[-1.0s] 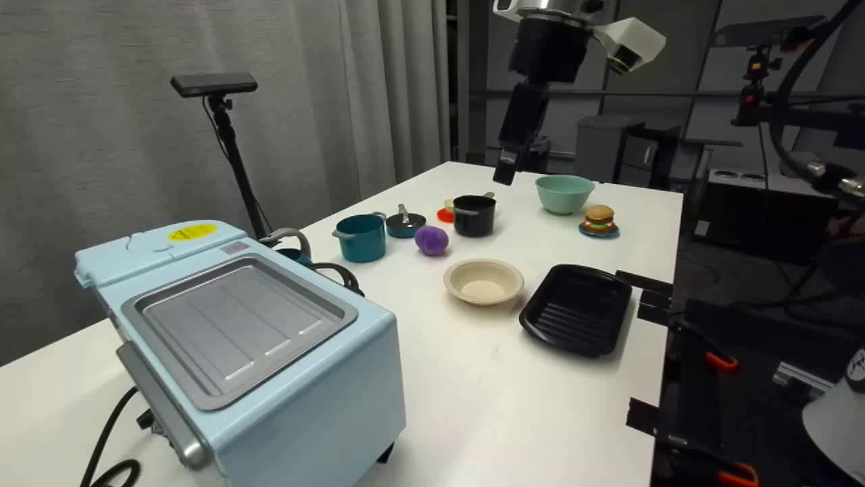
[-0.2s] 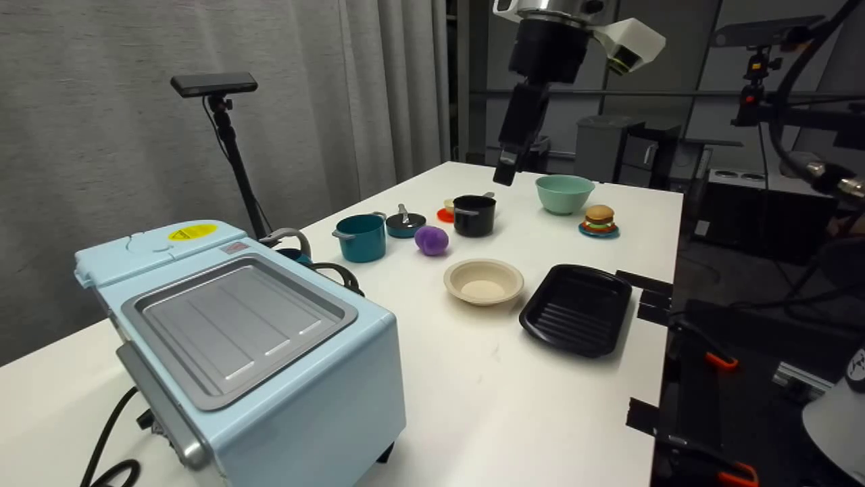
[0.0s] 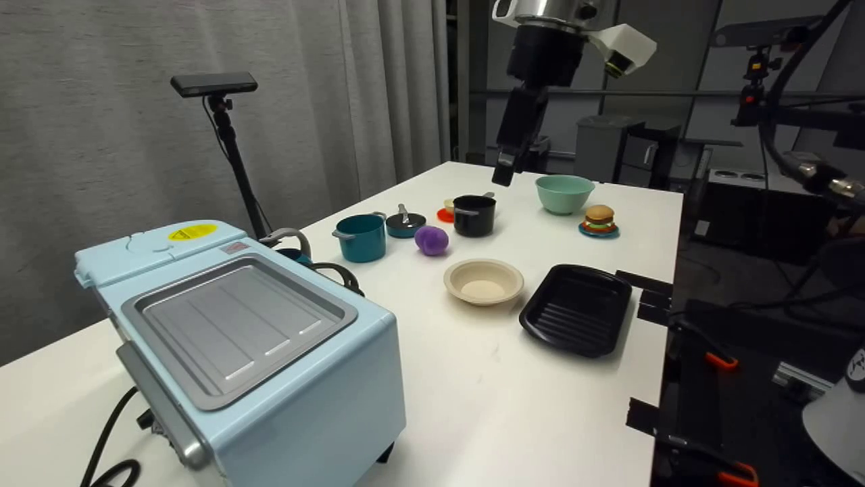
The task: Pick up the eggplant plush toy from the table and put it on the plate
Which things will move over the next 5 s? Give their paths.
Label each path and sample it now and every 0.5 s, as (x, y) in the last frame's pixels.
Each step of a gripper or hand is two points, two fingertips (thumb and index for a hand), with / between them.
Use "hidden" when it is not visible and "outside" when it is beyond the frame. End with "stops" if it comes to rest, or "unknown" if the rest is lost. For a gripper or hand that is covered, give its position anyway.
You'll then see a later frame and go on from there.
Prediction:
purple eggplant plush toy: (431, 241) (431, 241) (431, 241) (431, 241) (431, 241) (432, 225) (434, 204) (438, 186) (474, 222) (487, 263) (490, 269)
robot gripper: (500, 184)/(516, 170) (486, 190)/(505, 177) (451, 212)/(472, 200) (439, 237)/(459, 224) (425, 244)/(445, 233) (422, 230)/(441, 220) (423, 208)/(441, 199) (427, 191)/(443, 182) (463, 229)/(476, 217) (476, 271)/(487, 257) (477, 275)/(487, 259)
human hand: outside outside outside (796, 137)/(776, 149) (778, 140)/(759, 155) outside outside outside outside outside outside

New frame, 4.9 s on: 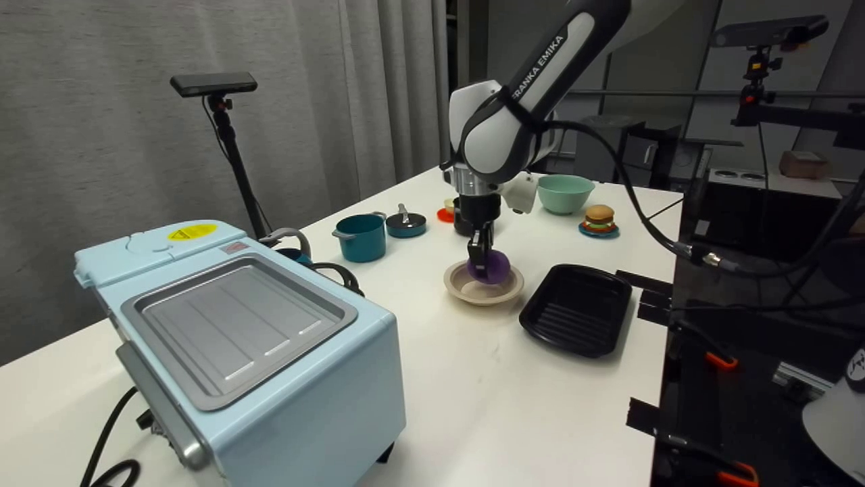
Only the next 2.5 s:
robot gripper: (480, 277)/(489, 262) (470, 270)/(480, 250) (455, 258)/(466, 236) (451, 246)/(464, 226) stops

